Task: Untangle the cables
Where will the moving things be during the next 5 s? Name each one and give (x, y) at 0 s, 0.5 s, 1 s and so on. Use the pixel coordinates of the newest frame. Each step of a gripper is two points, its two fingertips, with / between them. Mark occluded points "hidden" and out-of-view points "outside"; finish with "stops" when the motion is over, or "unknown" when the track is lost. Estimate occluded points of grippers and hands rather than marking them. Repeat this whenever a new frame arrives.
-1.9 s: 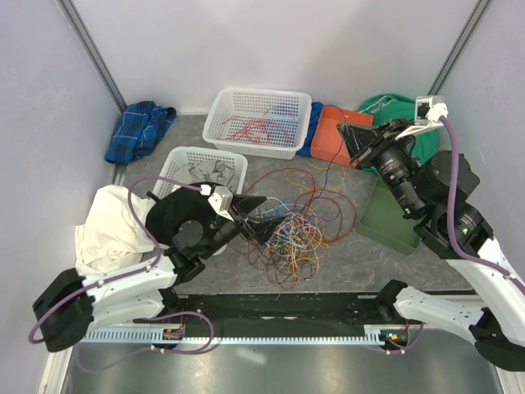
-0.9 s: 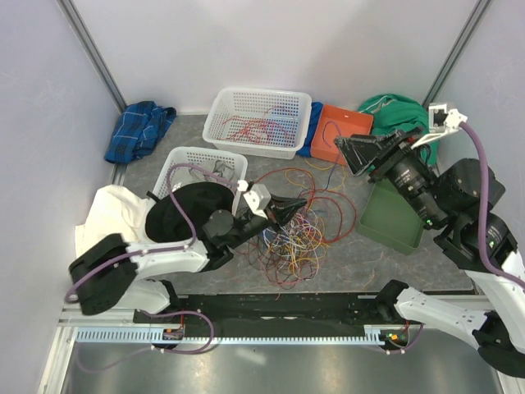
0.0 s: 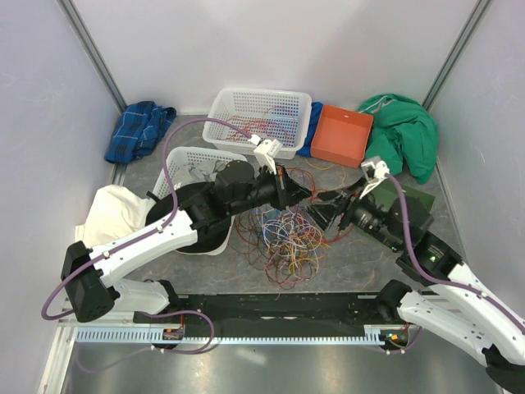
thin dark blue cable: (294, 210) (295, 213) (297, 213) (326, 194) (329, 176) (331, 170) (332, 159) (344, 149) (363, 161) (360, 160) (358, 139)
thin pinkish-red cable: (287, 250) (287, 250) (287, 250) (287, 250) (287, 250) (287, 250) (286, 229) (279, 100) (292, 59) (296, 117) (283, 163)
robot's left gripper: (311, 192)/(311, 192) (316, 197)/(316, 197) (313, 195)/(315, 196) (245, 207)/(270, 208) (261, 215)/(279, 222) (302, 216)/(313, 230) (299, 226)/(299, 226) (262, 90)/(262, 90) (281, 25)/(281, 25) (295, 115)/(295, 115) (282, 145)/(282, 145)
robot's right gripper: (304, 204)/(319, 194) (294, 215)/(307, 205) (301, 208)/(301, 208) (341, 153)/(341, 153) (334, 126)/(334, 126) (329, 130)/(329, 130) (342, 117)/(342, 117) (374, 117)/(374, 117) (366, 141)/(366, 141) (375, 114)/(375, 114) (369, 91)/(369, 91)

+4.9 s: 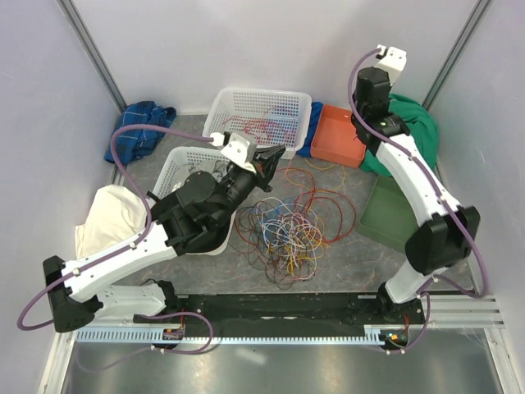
thin dark blue cable: (358, 140) (354, 135) (331, 140) stops
thin pinkish-red cable: (283, 163) (282, 166) (287, 156) (286, 121) (284, 86) (250, 57) (239, 53) (248, 90) (258, 130) stops
robot's left gripper: (284, 146)/(284, 146) (281, 149)/(281, 149) (287, 139)/(287, 139) (290, 66)/(290, 66) outside outside (231, 12)/(231, 12) (274, 64)/(284, 64) (247, 83)/(276, 77) (279, 206)/(307, 210) (281, 230)/(302, 232)
robot's right gripper: (371, 88)/(371, 88) (350, 97)/(352, 98) (329, 95)/(352, 104) (352, 140)/(372, 147) (327, 193)/(343, 194) (320, 215)/(334, 212) (322, 221)/(336, 218) (322, 224)/(337, 222) (334, 215)/(352, 212) stops

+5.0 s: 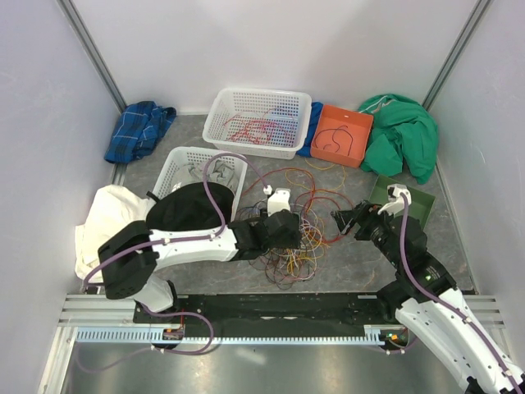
tangled pile of multicolored cables: (292, 229) (293, 228) (290, 213) (291, 217) (291, 219) (294, 218) stops
thin dark brown cable: (277, 250) (279, 248) (287, 214) (294, 212) (298, 212) (323, 178) (343, 141) (368, 116) (348, 116) (351, 121) (329, 139)
thin dark brown cable: (275, 245) (277, 245) (282, 227) (290, 229) (292, 231) (295, 231) (301, 234) stops
robot's left gripper: (280, 232)/(300, 235) (287, 235)/(287, 235) (287, 167)/(287, 167) (297, 174)/(297, 174) (298, 175)/(298, 175) (258, 175)/(286, 176) (254, 194)/(278, 196) (263, 191)/(281, 202) (305, 185)/(320, 210) (329, 177)/(342, 199) (325, 171)/(325, 171)
robot's right gripper: (334, 212)/(353, 213) (339, 209)/(363, 211) (336, 207)/(360, 208) (312, 194)/(331, 191) (310, 190)/(310, 190) (342, 156)/(342, 156) (364, 96)/(364, 96) (398, 69)/(398, 69) (362, 84)/(362, 84) (364, 98)/(364, 98) (387, 117)/(387, 117)

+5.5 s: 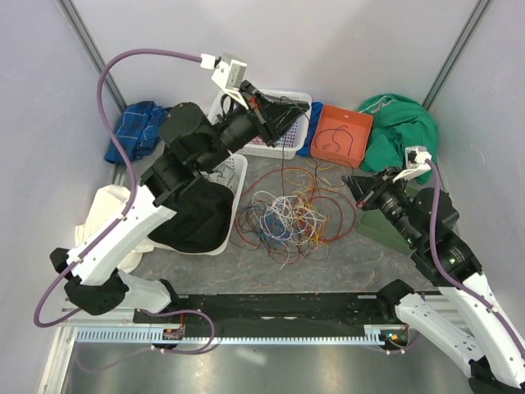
thin dark brown cable: (304, 160) (318, 161) (325, 159) (326, 169) (352, 175) (362, 169) (356, 169) (354, 167) (344, 119) (333, 151) (329, 159)
robot's left gripper: (309, 104)/(309, 104) (332, 130)/(332, 130) (338, 132)/(338, 132) (311, 131)/(317, 133) (255, 150)/(282, 152) (286, 185)/(305, 199) (325, 193)/(339, 214) (343, 214)/(343, 214) (318, 143)/(318, 143) (324, 154)/(324, 154) (329, 158)/(329, 158)
robot's right gripper: (345, 175)/(345, 175) (310, 177)/(319, 172) (289, 182)/(297, 177) (311, 174)/(311, 174) (369, 124)/(369, 124) (373, 116)/(373, 116) (366, 122)/(366, 122) (370, 126)/(370, 126) (371, 169)/(371, 169) (320, 184)/(320, 184) (305, 188)/(310, 183)

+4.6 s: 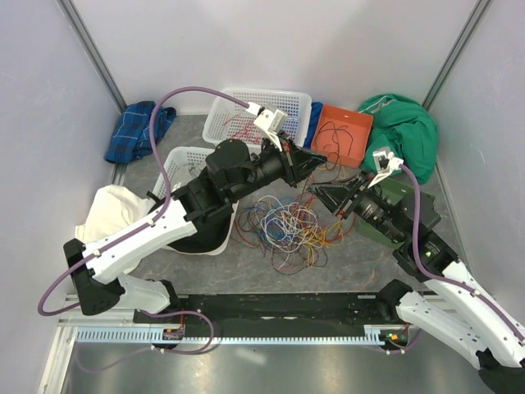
thin dark brown cable: (330, 159) (328, 159) (327, 159) (313, 165) (317, 165) (326, 169) (353, 171) (390, 168) (412, 176) (405, 198) (394, 209)
robot's left gripper: (326, 157)/(326, 157) (330, 157)/(330, 157) (331, 148)/(331, 148) (332, 147)/(332, 147) (338, 152)/(338, 152) (341, 156)/(341, 156) (290, 165)/(317, 172) (237, 196)/(263, 193) (240, 208)/(265, 202) (238, 211)/(261, 205) (241, 215)/(264, 210)
robot's right gripper: (310, 186)/(312, 184) (305, 190)/(310, 185) (314, 195)/(329, 181) (327, 197)/(344, 180) (306, 191)/(322, 174) (301, 180)/(304, 177) (334, 169)/(334, 169) (386, 149)/(386, 149) (429, 150)/(429, 150) (420, 177)/(420, 177) (398, 178)/(421, 197)

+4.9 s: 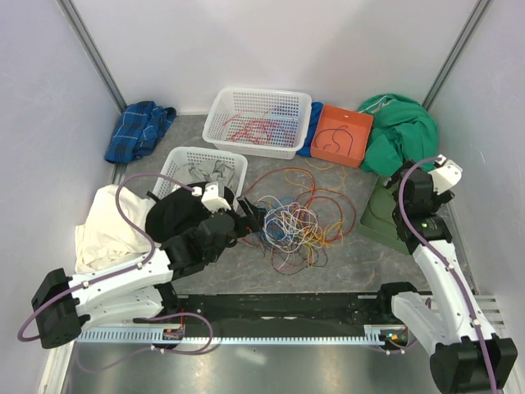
thin dark brown cable: (297, 243) (297, 243) (297, 243) (297, 243) (297, 242) (301, 232) (309, 218) stops
robot's left gripper: (240, 215)/(263, 209) (246, 212)/(270, 206) (244, 215)/(269, 211) (244, 218)/(268, 214) (247, 221)/(271, 218) (247, 215)/(271, 213) (266, 193)/(285, 207) (285, 203)/(301, 227) (259, 196)/(277, 220) (290, 218)/(299, 243) (299, 202)/(299, 202)
robot's right gripper: (400, 178)/(424, 197) (326, 200)/(350, 206) (302, 208)/(326, 207) (308, 205)/(323, 205) (311, 215)/(311, 215) (318, 157)/(318, 157) (332, 118)/(332, 118) (326, 128)/(326, 128) (332, 129)/(332, 129) (326, 132)/(326, 132) (326, 155)/(344, 150)

